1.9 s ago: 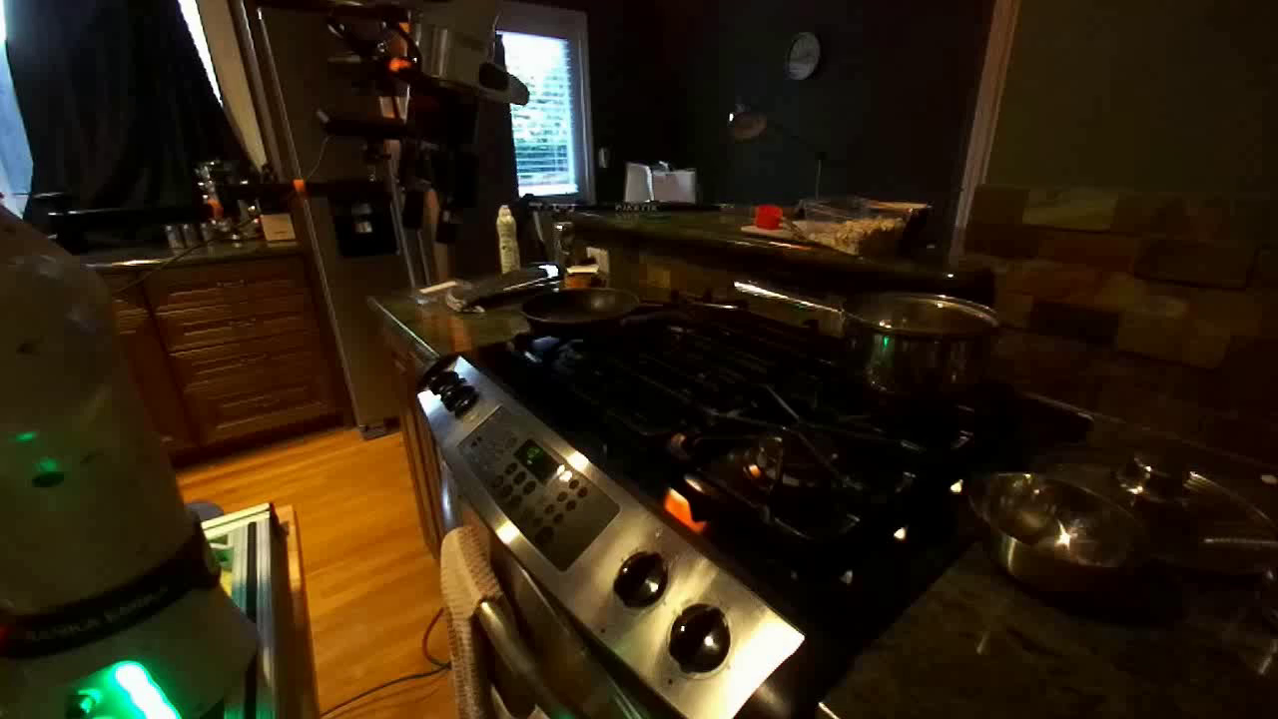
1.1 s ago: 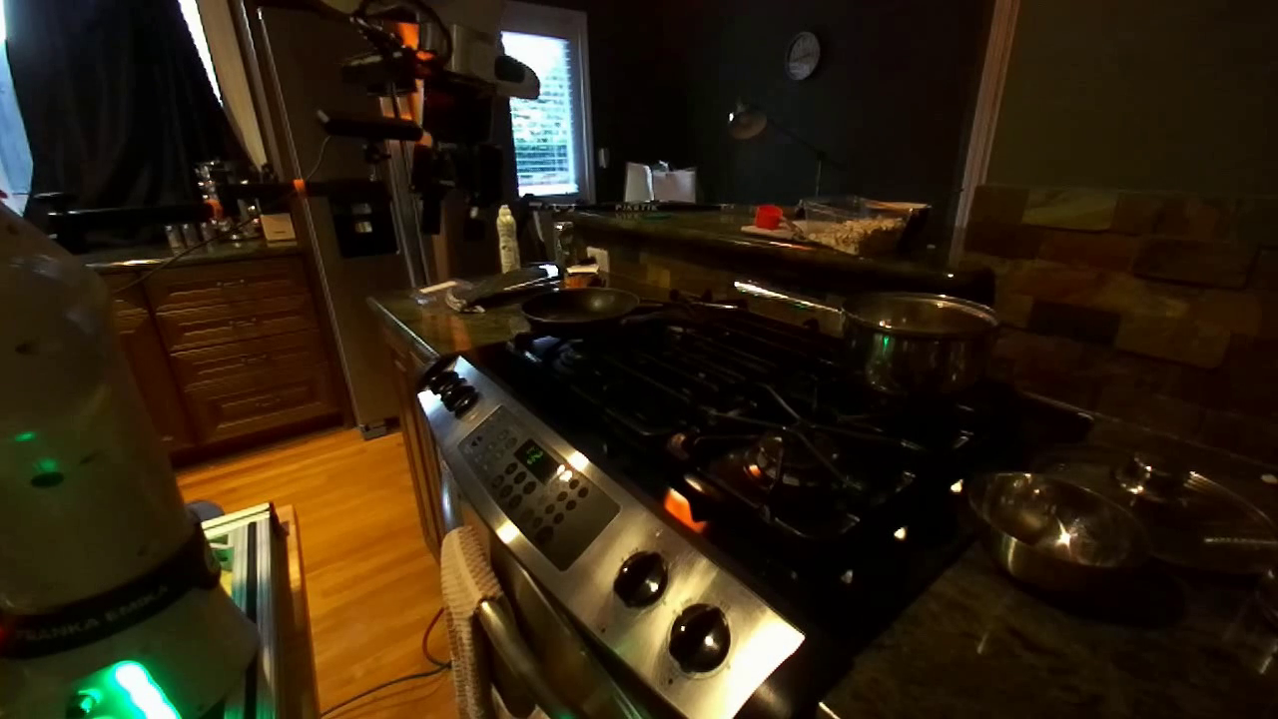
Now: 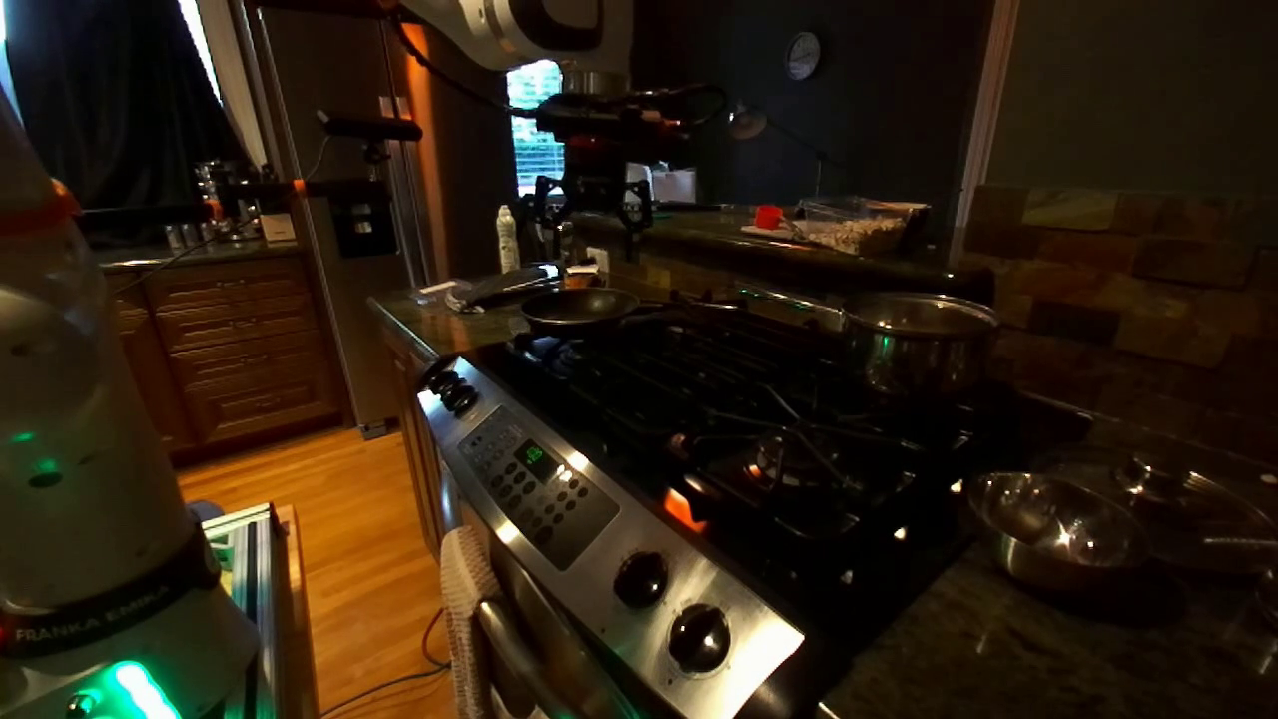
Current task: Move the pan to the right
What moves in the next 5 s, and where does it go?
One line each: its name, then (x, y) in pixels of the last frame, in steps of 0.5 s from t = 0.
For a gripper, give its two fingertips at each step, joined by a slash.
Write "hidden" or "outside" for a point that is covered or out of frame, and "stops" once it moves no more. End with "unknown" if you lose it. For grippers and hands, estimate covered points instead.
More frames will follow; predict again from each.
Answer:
gripper: (626, 263)/(561, 261) (629, 251)/(566, 253) (621, 249)/(568, 255) (623, 263)/(576, 272) (633, 268)/(587, 279) (647, 293)/(606, 308) (644, 313)/(612, 326) (646, 317)/(618, 329) (652, 315)/(624, 328) (659, 320)/(632, 334) (656, 328)/(644, 335)

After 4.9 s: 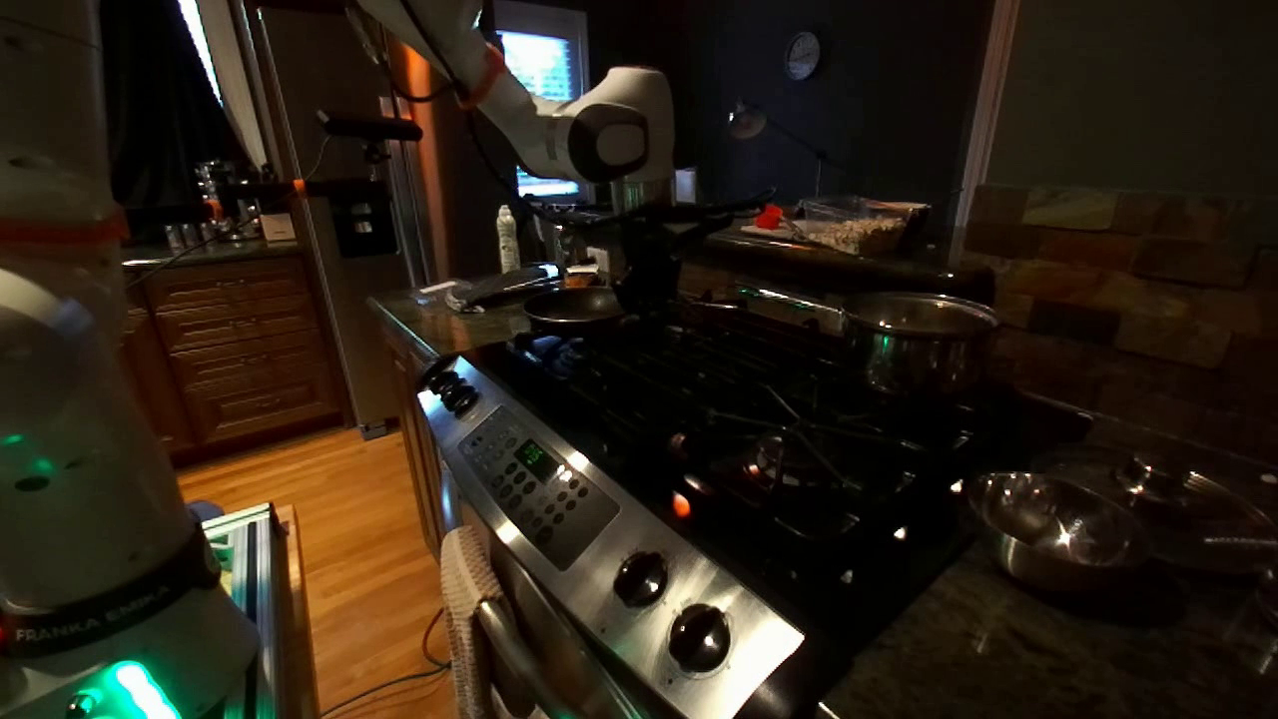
small dark frying pan: (587, 308) (595, 309) (617, 316) (639, 323) (660, 328) (680, 334) (703, 348) (727, 363) (760, 382) (785, 402) (789, 407)
gripper: (656, 328)/(644, 335) (659, 331)/(647, 337) (675, 337)/(658, 342) (689, 362)/(668, 365) (695, 383)/(670, 384) (697, 380)/(672, 380) (718, 388)/(691, 388) (761, 420)/(730, 421) (799, 441)/(763, 443) (821, 475)/(782, 475) (833, 491)/(793, 491)

